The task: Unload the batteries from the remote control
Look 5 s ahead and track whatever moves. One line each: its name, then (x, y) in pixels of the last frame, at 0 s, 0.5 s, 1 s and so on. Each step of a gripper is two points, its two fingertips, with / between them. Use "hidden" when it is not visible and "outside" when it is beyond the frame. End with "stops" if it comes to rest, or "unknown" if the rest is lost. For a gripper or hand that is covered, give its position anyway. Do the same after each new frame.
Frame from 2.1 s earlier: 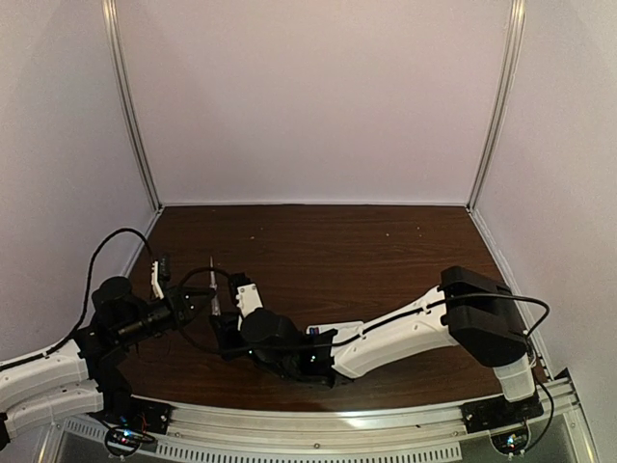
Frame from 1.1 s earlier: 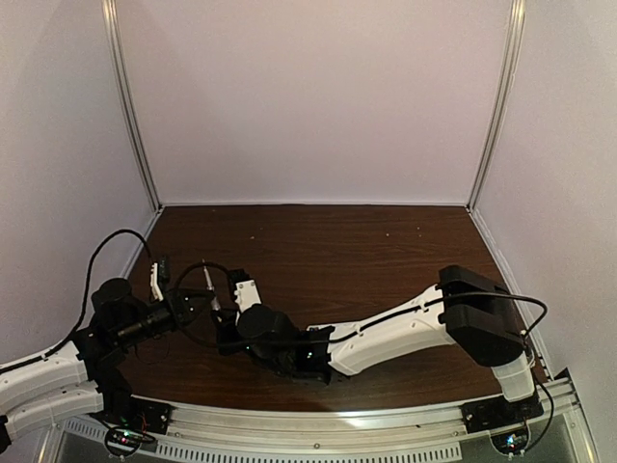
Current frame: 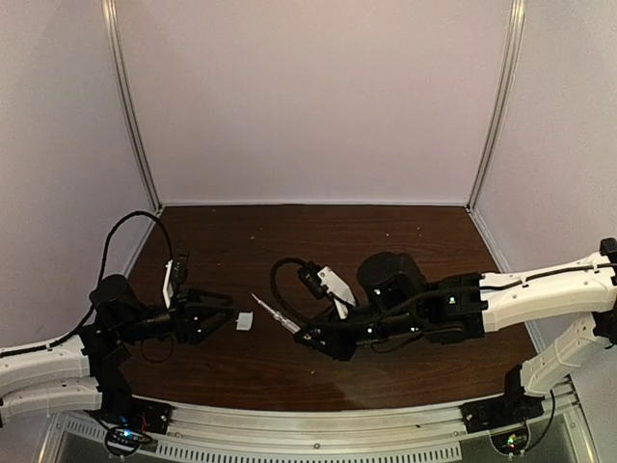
clear-handled screwdriver: (281, 317) (289, 345) (292, 353) (296, 354) (303, 355) (307, 337) (311, 332) (312, 329) (310, 330) stops
left gripper: (232, 299)/(234, 313) (266, 324)/(264, 344) (278, 335)/(276, 351) (282, 343)/(281, 351) (284, 348)/(283, 353) (283, 332)/(283, 336) (288, 329)/(288, 333) (289, 327)/(289, 331) (286, 327)/(286, 332) stops
right gripper: (294, 337)/(300, 330) (308, 362)/(312, 354) (313, 369)/(318, 361) (317, 370)/(322, 361) (322, 367)/(330, 354) (326, 348)/(343, 326) (317, 342)/(331, 321) (309, 340)/(321, 321) (304, 340)/(314, 325) (300, 336)/(305, 326) (297, 337)/(298, 331)

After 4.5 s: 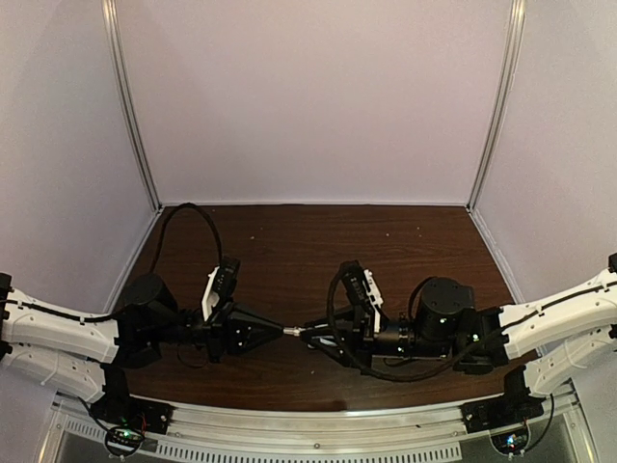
clear-handled screwdriver: (308, 332) (308, 334) (307, 334) (340, 324) (365, 318) (375, 320) (380, 319) (381, 320) (380, 321) (376, 317) (370, 314)
left gripper: (284, 328)/(284, 333) (283, 330)/(283, 335) (283, 324)/(281, 339) (279, 309)/(292, 333) (284, 304)/(305, 336) (294, 319)/(304, 354) (308, 318)/(313, 352) (311, 320)/(314, 352) (312, 320)/(316, 346) (308, 323)/(311, 348) (313, 327)/(313, 351)
right gripper: (300, 336)/(305, 326) (297, 337)/(298, 331) (296, 337)/(298, 330) (333, 327)/(335, 321) (359, 319)/(362, 313) (369, 321)/(372, 315) (374, 320)/(378, 315) (375, 322)/(379, 316) (374, 323)/(378, 317) (370, 318)/(374, 313) (365, 316)/(369, 310)

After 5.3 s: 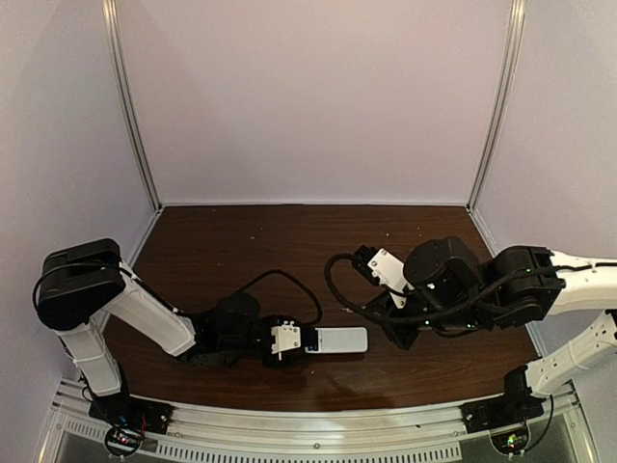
clear-handled screwdriver: (366, 313) (355, 331) (347, 337) (341, 337) (337, 336) (334, 337) (329, 339) (324, 338) (322, 336) (320, 333) (318, 328)
white remote control: (336, 340) (336, 344) (336, 347) (337, 349) (339, 351) (339, 353) (337, 354) (334, 354) (333, 350) (333, 345) (333, 340)
purple battery: (316, 340) (315, 343) (316, 346) (316, 347) (317, 349) (316, 350) (315, 352) (313, 353) (311, 350) hidden hidden
left gripper: (316, 329)/(313, 352) (314, 332)/(312, 356) (313, 333)/(310, 359) (311, 334)/(309, 361) (311, 335)/(308, 362) (311, 336)/(308, 363) (311, 338)/(307, 364) (310, 339)/(306, 365) (309, 338)/(307, 363) (310, 334)/(310, 358) (310, 330)/(312, 353)
right gripper: (362, 314)/(365, 309) (349, 333)/(352, 327) (339, 339)/(342, 333) (332, 339)/(335, 333) (328, 338)/(331, 333) (326, 340)/(329, 334) (322, 342)/(325, 336) (318, 342)/(321, 337) (315, 342)/(317, 336) (314, 339)/(315, 333) (312, 334)/(313, 328)

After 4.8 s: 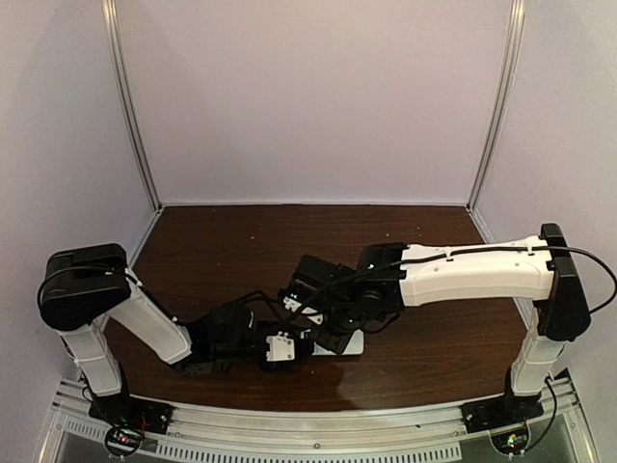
clear-handled screwdriver: (319, 331) (316, 324) (313, 318) (311, 315) (310, 311) (308, 303) (308, 297) (308, 293) (309, 295) (317, 297) (328, 305)
white remote control: (333, 342) (333, 336) (332, 330) (330, 327) (331, 324) (331, 318) (331, 316) (330, 315) (329, 317) (331, 321) (335, 333)
left gripper: (310, 332)/(311, 355) (310, 327)/(313, 349) (309, 322)/(313, 344) (309, 321)/(314, 343) (309, 318)/(315, 340) (309, 313)/(316, 336) (309, 311)/(316, 333) (309, 310)/(316, 332) (309, 312)/(316, 334) (311, 315)/(317, 338) (314, 324)/(318, 347)
right gripper: (313, 337)/(314, 331) (310, 330)/(311, 324) (309, 324)/(309, 318) (308, 320)/(306, 315) (309, 316)/(305, 312) (309, 309)/(304, 306) (309, 304)/(304, 300) (309, 301)/(304, 297) (311, 302)/(305, 298) (318, 303)/(312, 299) (327, 311)/(322, 307)

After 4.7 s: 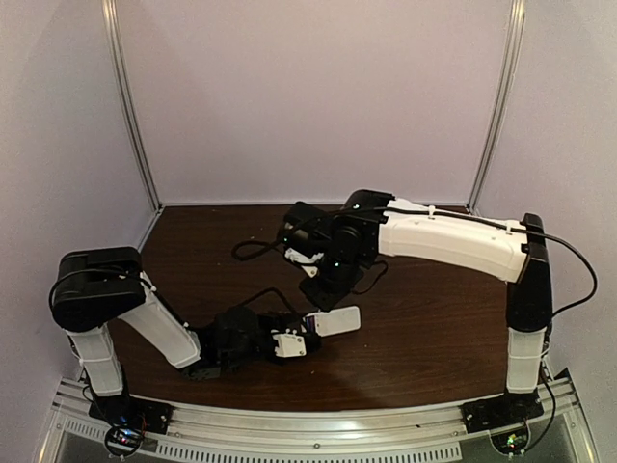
clear-handled screwdriver: (319, 295) (333, 311) (336, 320) (332, 322) (330, 324) (330, 325) (330, 326) (328, 329) (326, 330) (331, 328) (349, 324)
white remote control: (333, 322) (337, 340) (339, 349) (339, 350) (339, 351) (339, 352) (339, 355) (335, 346) (332, 336) (332, 331) (332, 329)
purple battery: (312, 324) (317, 339) (319, 347) (319, 349) (318, 349) (318, 350) (318, 352) hidden (317, 358) (321, 365) (322, 370)
left gripper: (311, 315)/(318, 338) (316, 330)/(317, 353) (317, 337)/(317, 361) (317, 338)/(317, 363) (317, 339)/(317, 363) (317, 339)/(317, 364) (317, 341)/(317, 366) (313, 334)/(314, 358) (310, 326)/(312, 349) (309, 322)/(312, 346) (309, 321)/(312, 344)
right gripper: (320, 302)/(314, 298) (332, 317)/(327, 313) (334, 325)/(328, 322) (330, 328)/(324, 324) (328, 330)/(322, 326) (328, 331)/(322, 327) (328, 332)/(322, 328) (325, 335)/(320, 330) (322, 335)/(318, 329) (323, 333)/(321, 327) (340, 328)/(340, 322)

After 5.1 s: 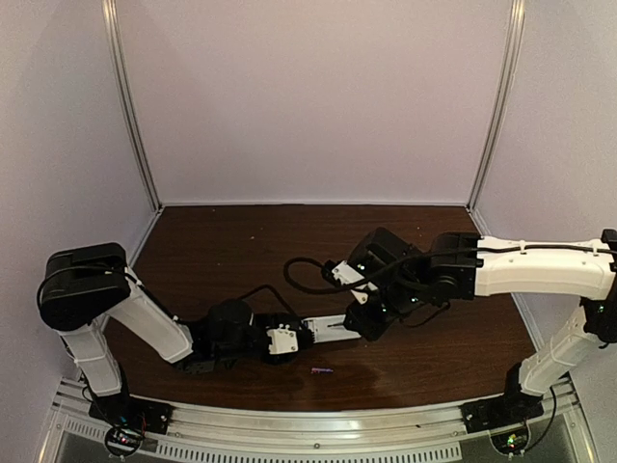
clear-handled screwdriver: (354, 323) (343, 328) (336, 328) (333, 328) (331, 326) (330, 327) (331, 332) (330, 333) (327, 336) (323, 337) (322, 338)
right gripper: (344, 327)/(345, 321) (336, 332)/(337, 326) (329, 331)/(331, 325) (327, 331)/(329, 325) (324, 329)/(326, 323) (323, 330)/(325, 324) (324, 335)/(326, 329) (323, 336)/(326, 330) (320, 338)/(322, 332) stops

